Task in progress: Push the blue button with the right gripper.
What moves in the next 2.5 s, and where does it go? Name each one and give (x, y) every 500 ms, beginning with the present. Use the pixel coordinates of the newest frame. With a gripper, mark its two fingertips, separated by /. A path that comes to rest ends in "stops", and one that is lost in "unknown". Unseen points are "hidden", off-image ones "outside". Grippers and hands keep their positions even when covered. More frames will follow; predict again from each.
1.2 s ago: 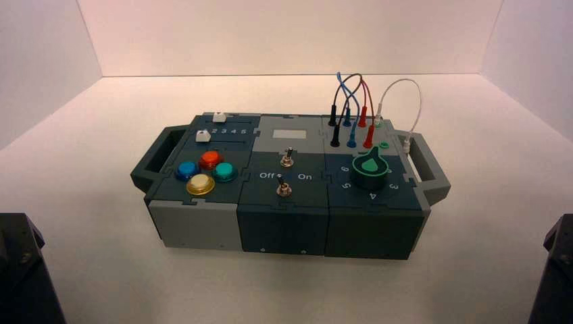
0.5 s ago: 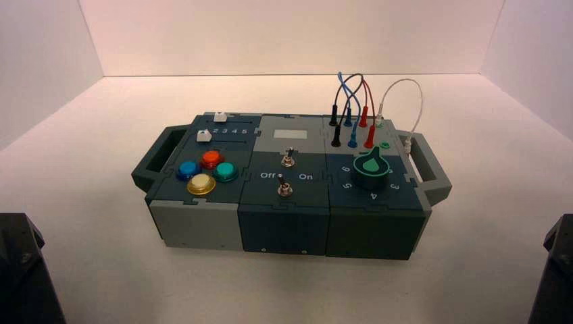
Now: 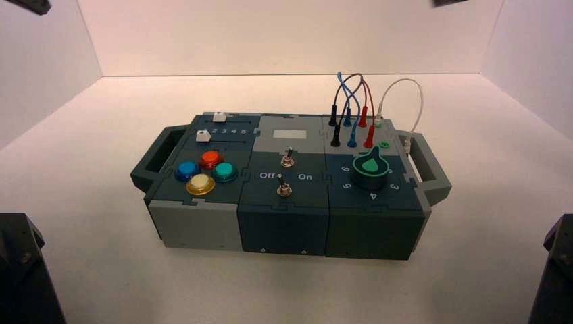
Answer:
robot's left gripper: (35, 6)/(35, 6) (78, 40)/(78, 40) (66, 46)/(66, 46) (49, 51)/(50, 51) stops
robot's right gripper: outside (326, 40)/(327, 40) (228, 118)/(228, 118) (182, 153)/(182, 153) (183, 173)/(183, 173) (181, 150)/(181, 150)

